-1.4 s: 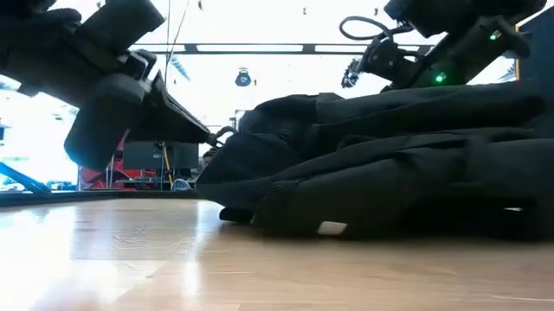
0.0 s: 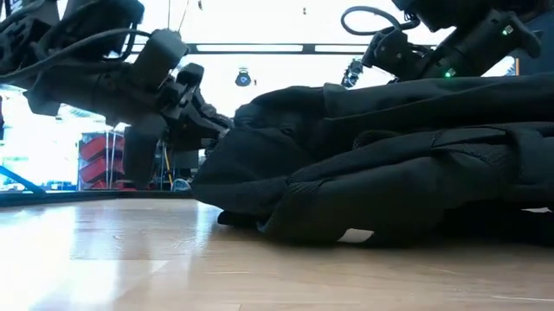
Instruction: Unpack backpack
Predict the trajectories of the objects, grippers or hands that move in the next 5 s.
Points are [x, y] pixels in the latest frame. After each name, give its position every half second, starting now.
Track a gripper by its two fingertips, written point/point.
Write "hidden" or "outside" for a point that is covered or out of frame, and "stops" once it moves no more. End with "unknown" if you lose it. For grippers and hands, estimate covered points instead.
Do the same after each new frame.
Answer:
black backpack: [394, 164] [398, 161] [403, 158] [409, 154] [413, 152] [414, 155] [414, 156] [414, 157] [415, 158] stops
robot's left gripper: [243, 136]/[243, 139] [248, 126]/[245, 133] [255, 107]/[255, 107] [274, 65]/[274, 65] [290, 59]/[290, 59] [291, 64]/[291, 64] [241, 81]/[241, 81] [220, 116]/[220, 116] [263, 120]/[259, 123] [293, 130]/[290, 137] [292, 133]/[292, 133]
robot's right gripper: [353, 159]/[353, 159] [353, 157]/[353, 157] [345, 148]/[345, 148] [328, 92]/[328, 92] [313, 52]/[314, 58] [280, 71]/[284, 77] [286, 81]/[290, 86] [284, 78]/[288, 82] [284, 78]/[287, 80] [283, 79]/[286, 81] [289, 73]/[293, 76]

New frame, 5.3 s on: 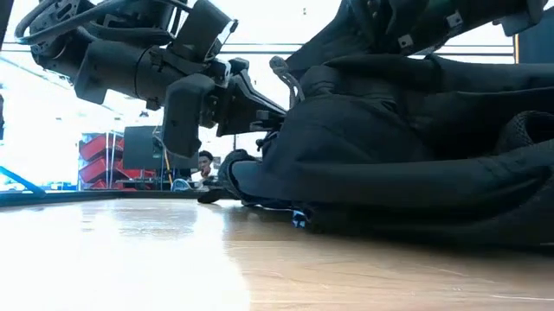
black backpack: [420, 154] [422, 155] [423, 157] [424, 157] [424, 157] [425, 157] [427, 160] [435, 164] stops
robot's left gripper: [296, 121]/[296, 121] [297, 117]/[297, 117] [296, 121]/[296, 122] [287, 127]/[287, 135] [296, 114]/[294, 130] [300, 109]/[300, 118] [299, 119]/[299, 119] [298, 124]/[297, 126] [315, 94]/[310, 104] [315, 107]/[314, 109] [315, 107]/[315, 107]
robot's right gripper: [286, 72]/[290, 82] [283, 87]/[287, 92] [281, 90]/[281, 90] [292, 58]/[292, 58] [293, 46]/[293, 46] [305, 37]/[302, 40] [310, 66]/[308, 61] [318, 88]/[316, 83] [321, 94]/[320, 91] [321, 93]/[320, 91] [314, 79]/[312, 80]

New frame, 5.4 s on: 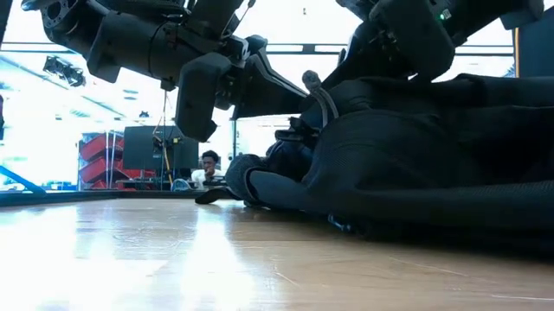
black backpack: [438, 167] [439, 167] [441, 168] [444, 168] [444, 168] [443, 168] [443, 165] [446, 160] [450, 155] [448, 153] [429, 153]
robot's left gripper: [315, 106]/[315, 106] [313, 111]/[313, 111] [312, 115]/[312, 115] [311, 116]/[311, 116] [310, 118]/[310, 118] [289, 89]/[288, 90] [288, 134]/[285, 145] [295, 122]/[292, 135] [306, 111]/[304, 123] [318, 123]/[319, 137] [288, 139]/[288, 139]
robot's right gripper: [303, 112]/[303, 111] [301, 112]/[301, 112] [308, 114]/[306, 112] [313, 121]/[310, 119] [310, 118]/[309, 117] [304, 106]/[304, 106] [296, 88]/[296, 88] [289, 69]/[289, 69] [285, 60]/[285, 60] [285, 59]/[285, 59] [310, 34]/[310, 34]

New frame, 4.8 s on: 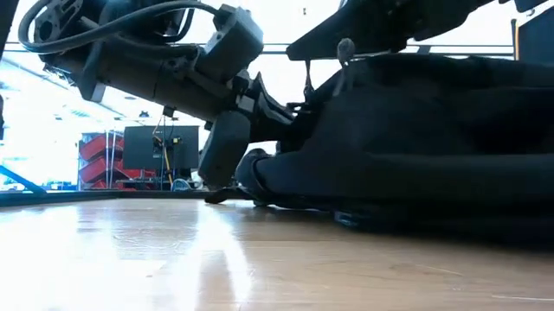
black backpack: [441, 153] [411, 154] [375, 156] [368, 158] [368, 161] [369, 164] [370, 165] [370, 164] [370, 162] [377, 162] [381, 162]
robot's left gripper: [302, 132]/[302, 132] [279, 138]/[279, 138] [253, 123]/[253, 123] [265, 83]/[268, 95] [292, 79]/[283, 90] [310, 123]/[304, 137] [308, 134]/[308, 144] [311, 137]/[310, 145] [299, 143]/[299, 143] [242, 136]/[242, 136] [303, 117]/[303, 118]
robot's right gripper: [291, 52]/[291, 52] [355, 30]/[355, 30] [368, 74]/[368, 74] [343, 88]/[343, 88] [333, 91]/[333, 91] [333, 92]/[333, 92] [328, 74]/[328, 74] [322, 49]/[322, 49] [336, 51]/[336, 51] [410, 101]/[410, 101] [355, 70]/[355, 70]

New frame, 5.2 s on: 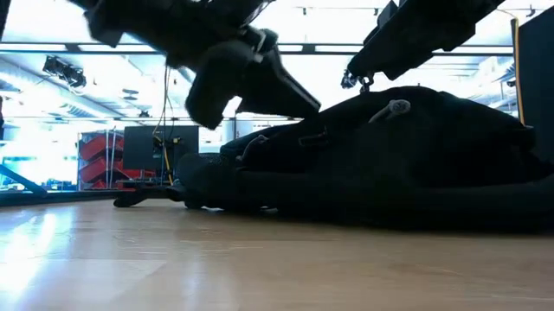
black backpack: [381, 162] [381, 163] [390, 157] [398, 151] [397, 151] [393, 151] [390, 152] [353, 154] [319, 145] [318, 151] [317, 157]
robot's left gripper: [320, 108]/[320, 112] [338, 138]/[339, 153] [349, 120]/[355, 136] [357, 87]/[369, 98] [367, 114]/[369, 117] [332, 98]/[332, 98] [304, 95]/[304, 95] [272, 94]/[272, 94] [267, 67]/[267, 68] [304, 21]/[303, 20] [384, 76]/[393, 95]
robot's right gripper: [356, 70]/[356, 70] [346, 51]/[346, 51] [351, 47]/[351, 47] [344, 25]/[344, 25] [344, 17]/[344, 17] [446, 37]/[446, 37] [470, 60]/[470, 60] [475, 113]/[475, 113] [459, 117]/[459, 117] [429, 112]/[429, 112] [418, 112]/[418, 112]

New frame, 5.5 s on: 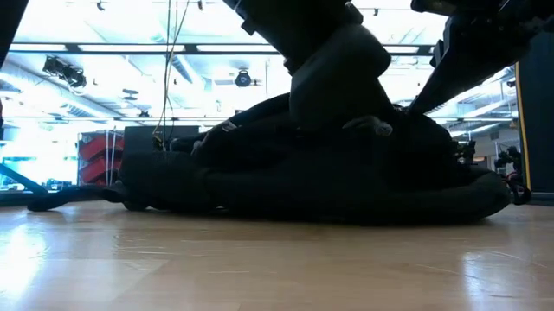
black backpack: [316, 163] [300, 168] [291, 160] [270, 156] [266, 157] [284, 156] [285, 147] [284, 148] [282, 148] stops
robot's left gripper: [383, 104]/[393, 123] [357, 135]/[358, 136] [315, 106]/[315, 106] [282, 96]/[282, 96] [213, 104]/[213, 104] [221, 123]/[221, 123] [224, 86]/[212, 81] [227, 84]/[202, 72] [232, 43]/[212, 27] [300, 27]/[281, 15] [358, 89]/[359, 104]
robot's right gripper: [417, 111]/[417, 111] [415, 109]/[415, 109] [456, 141]/[456, 141] [462, 144]/[462, 144] [454, 123]/[454, 123] [445, 119]/[445, 119] [420, 123]/[420, 123] [418, 121]/[418, 121] [420, 124]/[420, 124] [408, 126]/[408, 126] [409, 124]/[409, 124]

